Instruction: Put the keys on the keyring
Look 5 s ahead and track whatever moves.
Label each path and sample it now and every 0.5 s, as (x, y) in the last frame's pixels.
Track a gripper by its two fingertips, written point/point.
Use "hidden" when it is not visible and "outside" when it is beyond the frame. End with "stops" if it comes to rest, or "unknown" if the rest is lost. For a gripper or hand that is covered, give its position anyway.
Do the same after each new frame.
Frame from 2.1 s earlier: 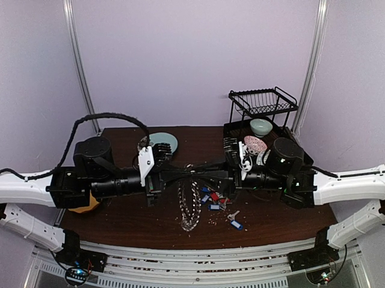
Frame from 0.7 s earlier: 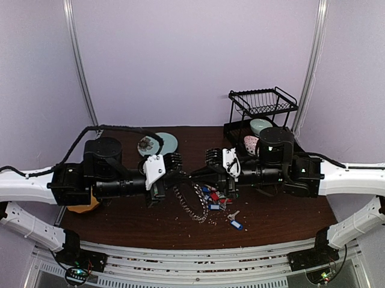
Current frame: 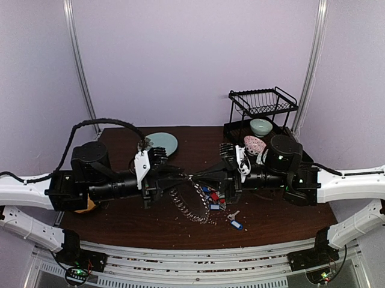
large metal keyring disc with small rings: (189, 199) (189, 200) (189, 201) (190, 200) (191, 199) (189, 203) (187, 205) (191, 205) (191, 208) (195, 205) (198, 206)
left gripper: (184, 170)/(188, 178) (190, 171)/(190, 174) (190, 171)/(190, 174) (190, 169)/(190, 172) (189, 176)/(189, 178) (189, 180)/(189, 183) (188, 181)/(188, 184) (187, 181)/(186, 185) (183, 181)/(182, 191) (184, 178)/(182, 191) (188, 177)/(187, 187)
right gripper: (190, 175)/(190, 178) (191, 170)/(191, 174) (191, 170)/(191, 174) (192, 168)/(192, 172) (192, 167)/(192, 174) (192, 170)/(193, 177) (190, 175)/(191, 180) (189, 180)/(190, 184) (192, 186)/(192, 189) (194, 183)/(194, 185) (194, 180)/(194, 182)

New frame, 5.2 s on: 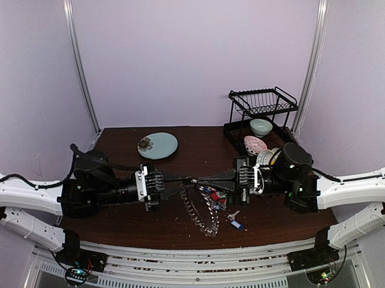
large metal keyring disc with small rings: (200, 207) (201, 205) (199, 203) (190, 195) (187, 167) (182, 172) (176, 188) (180, 188) (182, 188) (185, 191) (184, 194)
left gripper: (190, 178)/(189, 186) (192, 177)/(192, 183) (193, 174)/(194, 180) (188, 164)/(192, 179) (175, 149)/(181, 159) (176, 152)/(181, 162) (182, 161)/(184, 172) (186, 161)/(188, 168) (188, 163)/(190, 171) (186, 161)/(189, 169) (189, 163)/(190, 168)
right gripper: (194, 179)/(194, 182) (194, 177)/(194, 180) (193, 174)/(193, 177) (190, 165)/(190, 168) (192, 143)/(192, 145) (191, 147)/(191, 149) (189, 159)/(189, 162) (189, 160)/(189, 163) (189, 162)/(189, 165) stops

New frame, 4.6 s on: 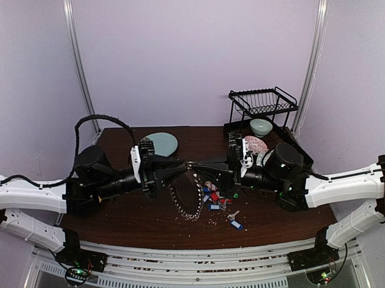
large metal keyring disc with small rings: (186, 191) (183, 195) (185, 186) (185, 191) (183, 195) (181, 196) (180, 193) (183, 196) (185, 199) stops
left gripper: (185, 161)/(188, 168) (190, 164)/(190, 167) (188, 168)/(188, 171) (186, 172)/(186, 174) (183, 171)/(184, 176) (180, 169)/(182, 177) (182, 165)/(182, 172) (177, 165)/(179, 174) (174, 164)/(178, 176) (181, 167)/(183, 174) (186, 170)/(186, 174)
right gripper: (189, 163)/(189, 166) (191, 164)/(191, 167) (189, 166)/(188, 173) (189, 168)/(189, 175) (188, 169)/(188, 174) (186, 170)/(186, 172) (186, 163)/(186, 166) (185, 166)/(185, 169) (185, 169)/(185, 172) stops

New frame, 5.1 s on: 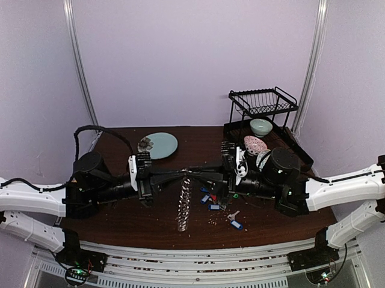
large metal keyring disc with small rings: (185, 200) (173, 190) (177, 194) (179, 194) (177, 195) (175, 195) (174, 194) (182, 194) (181, 190) (176, 187) (174, 185)
left gripper: (186, 171)/(186, 174) (176, 170)/(176, 172) (177, 173)/(177, 176) (177, 176)/(177, 178) (176, 175)/(176, 178) (175, 167)/(177, 174) (175, 163)/(177, 170) (180, 166)/(181, 173) (176, 162)/(179, 175) (176, 157)/(178, 166) (177, 153)/(177, 158)
right gripper: (188, 169)/(188, 174) (189, 164)/(188, 175) (183, 169)/(183, 177) (177, 173)/(178, 179) (176, 175)/(177, 177) (177, 171)/(177, 173) (178, 167)/(178, 170) (181, 169)/(181, 172) (180, 171)/(180, 173) (178, 162)/(178, 165) (178, 155)/(178, 158)

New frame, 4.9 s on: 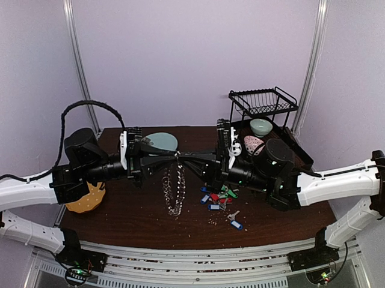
large metal keyring disc with small rings: (174, 185) (171, 188) (173, 193) (176, 186) (177, 188) (178, 189) (179, 190) (179, 192) (174, 194) (177, 200) (177, 201)
left gripper: (177, 153)/(177, 158) (176, 157)/(176, 162) (175, 164)/(175, 168) (173, 167)/(173, 169) (174, 168)/(174, 171) (175, 168)/(175, 171) (177, 168)/(177, 171) (178, 170)/(178, 173) (175, 175)/(175, 178) (174, 182)/(174, 184) (174, 185)/(174, 187)
right gripper: (178, 154)/(178, 158) (177, 158)/(177, 162) (176, 164)/(176, 168) (174, 166)/(174, 169) (175, 169)/(175, 171) (177, 169)/(177, 172) (178, 168)/(178, 171) (180, 167)/(180, 174) (199, 151)/(195, 167) (224, 190)/(228, 197) (231, 213)/(235, 218)

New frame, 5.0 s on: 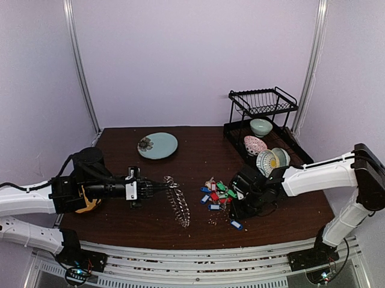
large metal keyring disc with small rings: (177, 202) (176, 201) (174, 197) (175, 193) (180, 197) (181, 200) (182, 200) (188, 202) (194, 211) (198, 212) (196, 203)
key with blue tag: (235, 221) (235, 221) (229, 215) (216, 199) (205, 189) (198, 194) (196, 198) (200, 195) (207, 191) (228, 187) (234, 210)
left gripper: (174, 185)/(174, 187) (174, 184)/(174, 187) (172, 181)/(172, 183) (174, 178)/(174, 181) (182, 184)/(182, 186) (183, 186)/(183, 189) (184, 185)/(184, 188) (186, 186)/(186, 188) (191, 191)/(191, 194) (195, 190)/(195, 192) (191, 175)/(191, 178)
right gripper: (231, 215)/(235, 220) (232, 216)/(235, 220) (226, 208)/(229, 211) (212, 191)/(214, 193) (198, 184)/(200, 186) (191, 188)/(193, 190) (189, 189)/(191, 191) (196, 185)/(197, 187) (205, 181)/(206, 184) (227, 179)/(228, 181) (233, 202)/(235, 205)

